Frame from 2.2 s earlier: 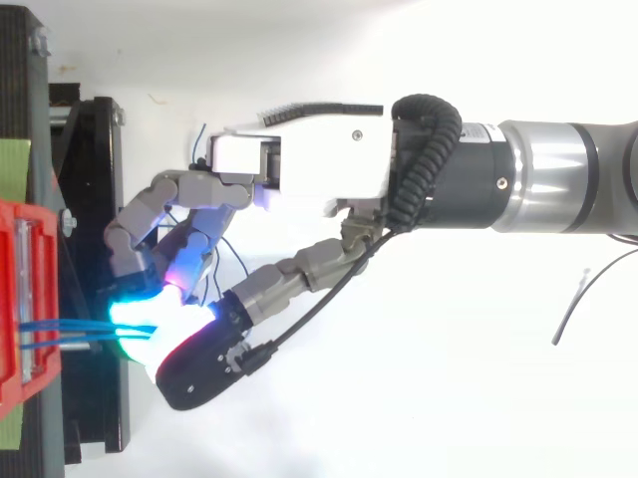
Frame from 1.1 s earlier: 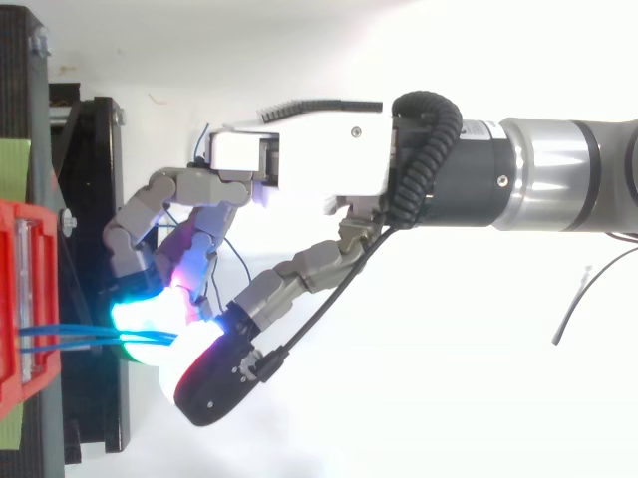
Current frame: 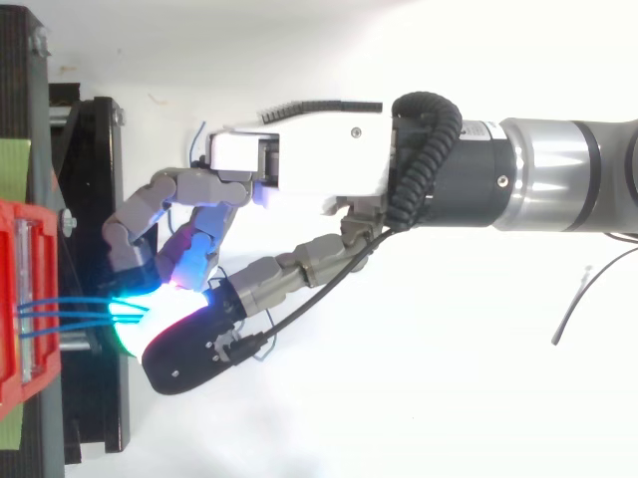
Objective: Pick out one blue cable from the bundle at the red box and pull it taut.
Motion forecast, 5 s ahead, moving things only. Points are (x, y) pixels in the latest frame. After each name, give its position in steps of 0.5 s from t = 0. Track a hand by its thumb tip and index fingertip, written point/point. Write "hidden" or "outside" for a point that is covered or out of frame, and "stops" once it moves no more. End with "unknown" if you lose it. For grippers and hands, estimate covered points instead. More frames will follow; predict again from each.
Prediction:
blue cable: (150, 311) (163, 315) (175, 321) (166, 319) (163, 315) (177, 315) (189, 317) (179, 318) (155, 314) (157, 313) (171, 313)
blue cable: (144, 317) (155, 321) (166, 327) (158, 326) (154, 324) (164, 326) (172, 331) (164, 334) (148, 330) (149, 328) (155, 341)
blue cable: (142, 322) (152, 328) (161, 340) (153, 343) (149, 343) (158, 353) (166, 365) (158, 370) (147, 368) stops
robot hand: (146, 363)/(140, 351) (156, 376)/(141, 351) (167, 391)/(138, 356) (158, 382)/(136, 357) (153, 377)/(136, 355) (167, 389)/(138, 355) (181, 401)/(137, 357) (169, 391)/(127, 359) (141, 363)/(118, 358) (142, 371)/(122, 356) (157, 388)/(127, 357)

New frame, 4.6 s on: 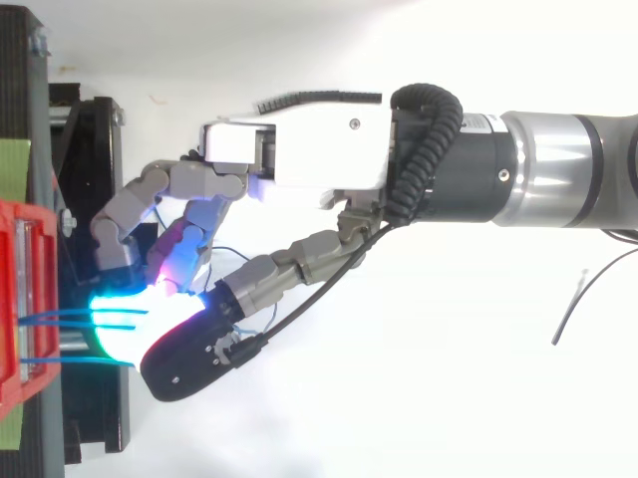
blue cable: (158, 313) (173, 313) (169, 314) (165, 316) (183, 319) (168, 318) (162, 319) (157, 319) (155, 324) stops
blue cable: (150, 329) (155, 343) (153, 345) (150, 348) (159, 368) (146, 367) (143, 366) stops
blue cable: (146, 365) (150, 367) (148, 370) (146, 372) (159, 381) (146, 374) (143, 372) stops
robot hand: (143, 372)/(123, 356) (159, 390)/(128, 357) (156, 387)/(125, 359) (153, 384)/(123, 361) (176, 406)/(133, 366) (156, 389)/(129, 365) (141, 375)/(125, 364) (127, 361)/(121, 363) (130, 367)/(121, 362) (139, 377)/(122, 362) (144, 383)/(123, 361)

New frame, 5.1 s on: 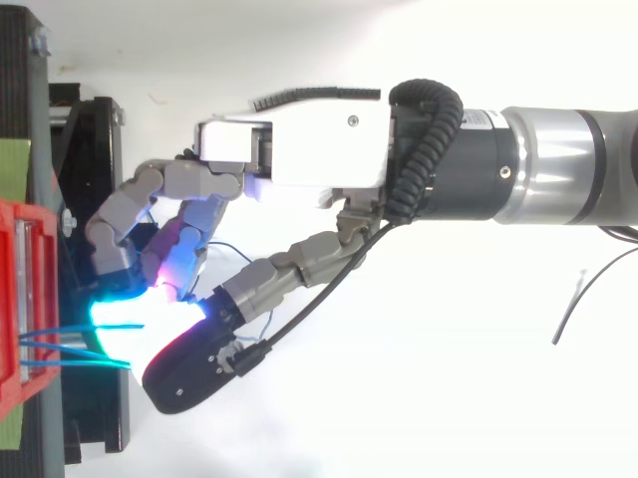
blue cable: (155, 326) (160, 321) (173, 315) (189, 299) (199, 296) (193, 295) (190, 300) (187, 305) (185, 298) stops
blue cable: (140, 363) (144, 358) (154, 348) (165, 321) (181, 321) (179, 331) (175, 338) (171, 345) (171, 341) (167, 339) (166, 338)
blue cable: (140, 367) (144, 362) (156, 354) (169, 333) (189, 323) (189, 331) (183, 339) (177, 347) (176, 344) (171, 341) (170, 339)
robot hand: (145, 383)/(124, 361) (155, 376)/(141, 354) (183, 370)/(171, 346) (233, 345)/(225, 319) (256, 329)/(257, 309) (239, 348)/(231, 332) (240, 366)/(223, 348) (240, 384)/(215, 364) (234, 373)/(214, 365) (228, 358)/(210, 367) (228, 363)/(209, 367)

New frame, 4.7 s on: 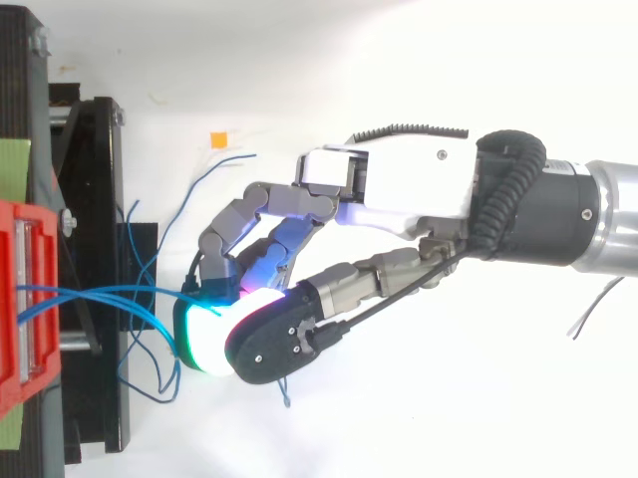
robot hand: (227, 357)/(210, 367) (228, 368)/(208, 367) (230, 378)/(208, 367) (232, 377)/(209, 367) (226, 359)/(204, 366) (214, 347)/(204, 366) (217, 355)/(205, 364) (222, 366)/(206, 363) (230, 375)/(208, 363) (231, 382)/(211, 362) (230, 383)/(213, 363)

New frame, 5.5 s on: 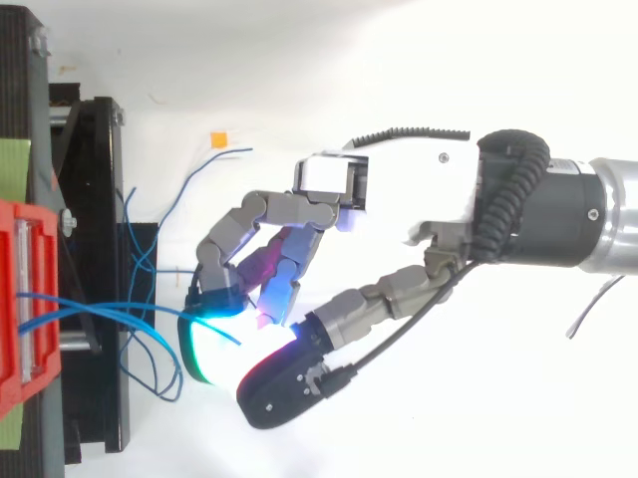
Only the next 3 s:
blue cable: (189, 317) (203, 320) (199, 318) stops
blue cable: (172, 353) (181, 363) (181, 358) stops
robot hand: (237, 400)/(218, 380) (276, 385)/(261, 365) (270, 393)/(250, 372) (268, 397)/(247, 375) stops

